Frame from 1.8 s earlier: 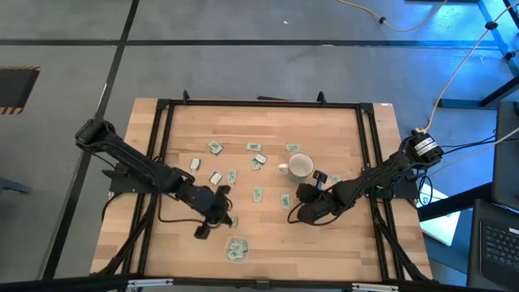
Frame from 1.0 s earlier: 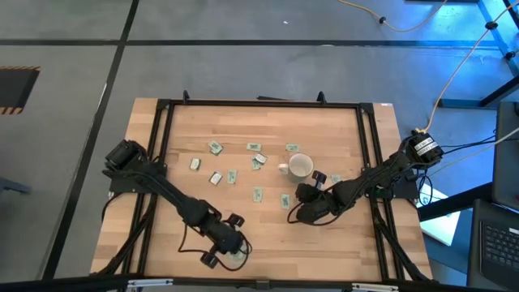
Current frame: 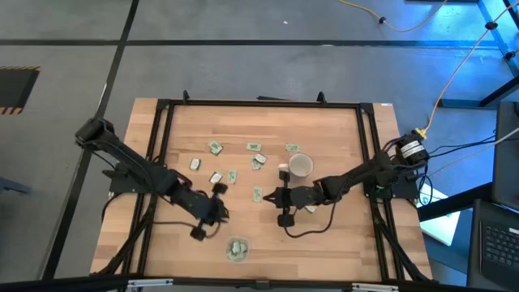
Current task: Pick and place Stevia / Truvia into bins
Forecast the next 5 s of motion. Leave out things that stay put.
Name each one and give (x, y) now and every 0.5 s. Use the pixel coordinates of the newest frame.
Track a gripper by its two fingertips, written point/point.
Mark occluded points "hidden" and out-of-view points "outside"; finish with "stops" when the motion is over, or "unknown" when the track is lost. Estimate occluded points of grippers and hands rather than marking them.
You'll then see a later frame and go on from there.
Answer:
green sweetener packet: (257, 194) (257, 195) (257, 195) (257, 195) (256, 196) (252, 199) (246, 205) (238, 205) (236, 205) (235, 217) (233, 228)
robot's left gripper: (229, 219)/(227, 222) (228, 196)/(227, 200) (228, 187)/(227, 191) (228, 186)/(228, 190) (228, 186)/(228, 190) (232, 188)/(231, 192) (239, 204)/(238, 207) (239, 200)/(238, 202) (240, 203)/(239, 205) (240, 204)/(240, 204) (240, 217)/(240, 217)
robot's right gripper: (263, 200)/(263, 199) (261, 201)/(261, 196) (257, 198)/(258, 191) (256, 200)/(257, 195) (258, 198)/(258, 196) (252, 207)/(252, 207) (247, 208)/(247, 208) (239, 208)/(239, 208) (237, 209)/(237, 209) (239, 211)/(239, 208) (263, 214)/(263, 207)

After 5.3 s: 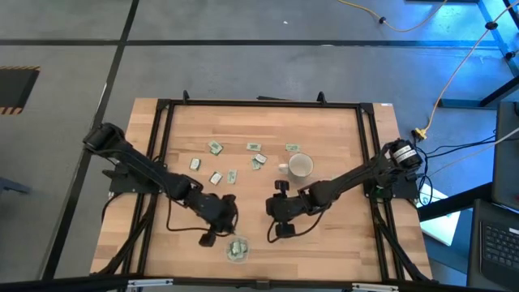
green sweetener packet: (233, 235) (235, 241) (238, 246) stops
robot's left gripper: (236, 233)/(236, 233) (233, 244)/(233, 245) (236, 250)/(236, 251) (240, 242)/(239, 243) (234, 231)/(233, 232) (238, 225)/(237, 226) (239, 223)/(238, 224) (249, 211)/(247, 214) (254, 206)/(250, 213) (251, 216)/(247, 222) (252, 217)/(250, 221)
robot's right gripper: (268, 213)/(268, 206) (268, 213)/(268, 206) (268, 213)/(268, 206) (271, 212)/(270, 205) (286, 208)/(286, 201) (286, 209)/(287, 203) (287, 205)/(287, 204) (269, 214)/(269, 214) (252, 224)/(252, 224) (250, 221)/(250, 220) (250, 220)/(250, 220)

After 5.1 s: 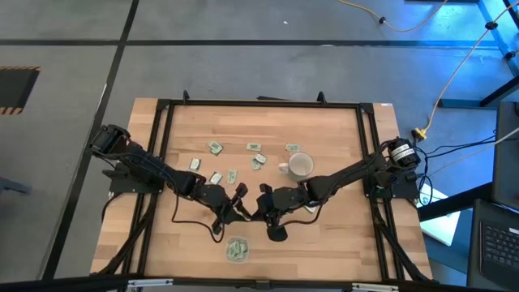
green sweetener packet: (248, 217) (243, 229) (237, 240) (238, 244) stops
robot's left gripper: (252, 217)/(250, 220) (249, 218)/(248, 219) (235, 243)/(235, 243) (237, 241)/(237, 241) (238, 246)/(238, 246) (238, 246)/(238, 247) (238, 246)/(238, 247) (235, 240)/(233, 242) (231, 218)/(230, 220) (233, 214)/(232, 216) (233, 214)/(232, 216)
robot's right gripper: (250, 220)/(250, 220) (257, 220)/(256, 215) (265, 214)/(265, 209) (266, 214)/(265, 209) (266, 214)/(265, 209) (266, 214)/(265, 209) (266, 214)/(265, 209) (274, 214)/(274, 209) (304, 203)/(306, 199) (304, 207)/(306, 202) (307, 203)/(307, 202)

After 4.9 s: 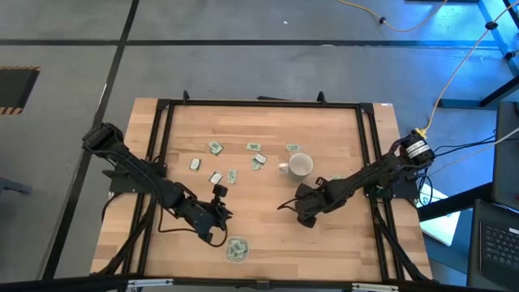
white-backed sweetener packet: hidden hidden hidden (259, 237) (258, 237) (258, 237) (258, 237) (257, 236) (248, 239) (239, 243) (239, 246)
robot's left gripper: (233, 214)/(232, 216) (236, 215)/(235, 217) (254, 227)/(251, 233) (261, 228)/(258, 234) (262, 230)/(259, 236) (259, 237)/(255, 242) (260, 235)/(258, 238) (259, 236)/(258, 237) (247, 234)/(247, 234) (238, 240)/(238, 240) (237, 243)/(237, 244)
robot's right gripper: (307, 204)/(308, 202) (282, 211)/(282, 210) (258, 238)/(258, 238) (257, 238)/(256, 237) (257, 238)/(256, 237) (256, 237)/(256, 237) (256, 237)/(256, 237) (258, 239)/(255, 235) (278, 236)/(275, 228) (287, 231)/(285, 223) (288, 231)/(285, 223)

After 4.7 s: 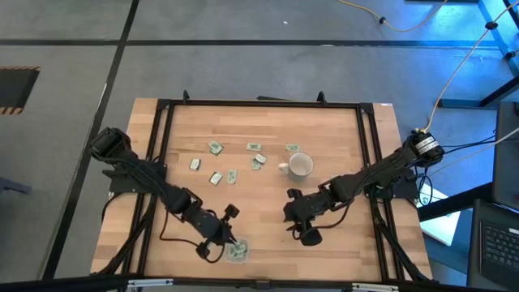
green sweetener packet: hidden hidden (337, 182) hidden hidden hidden hidden hidden (268, 225) (266, 238) (264, 236)
robot's left gripper: (237, 242)/(236, 242) (238, 242)/(238, 243) (237, 243)/(235, 247) (231, 231)/(229, 233) (230, 215)/(230, 217) (231, 214)/(230, 216) (231, 214)/(230, 216) (231, 215)/(231, 217) (243, 218)/(240, 224) (259, 216)/(255, 223) (262, 222)/(258, 229)
robot's right gripper: (287, 231)/(285, 223) (288, 231)/(286, 223) (292, 230)/(291, 222) (322, 194)/(325, 187) (335, 186)/(341, 181) (334, 188)/(339, 185) (335, 191)/(336, 191) (315, 205)/(315, 204) (271, 228)/(271, 228) (269, 241)/(269, 241) (268, 239)/(268, 239)

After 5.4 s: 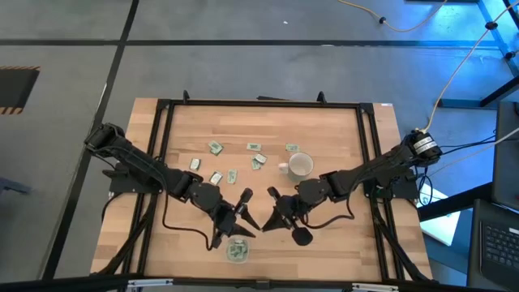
green sweetener packet: (259, 229) (259, 230) (247, 239) (234, 247) (236, 246) (237, 244) stops
robot's left gripper: (260, 229)/(256, 235) (258, 231)/(257, 233) (249, 232)/(249, 232) (236, 246)/(236, 246) (236, 247)/(236, 247) (235, 248)/(234, 251) (229, 210)/(228, 214) (226, 190)/(226, 193) (226, 187)/(226, 189) (216, 177)/(216, 179) (202, 164)/(203, 165)
robot's right gripper: (263, 231)/(263, 231) (263, 231)/(263, 231) (270, 235)/(267, 228) (272, 227)/(269, 220) (272, 227)/(269, 220) (272, 228)/(270, 220) (276, 227)/(273, 219) (285, 220)/(283, 213) (299, 220)/(295, 212) (301, 218)/(297, 211) (311, 211)/(307, 203)

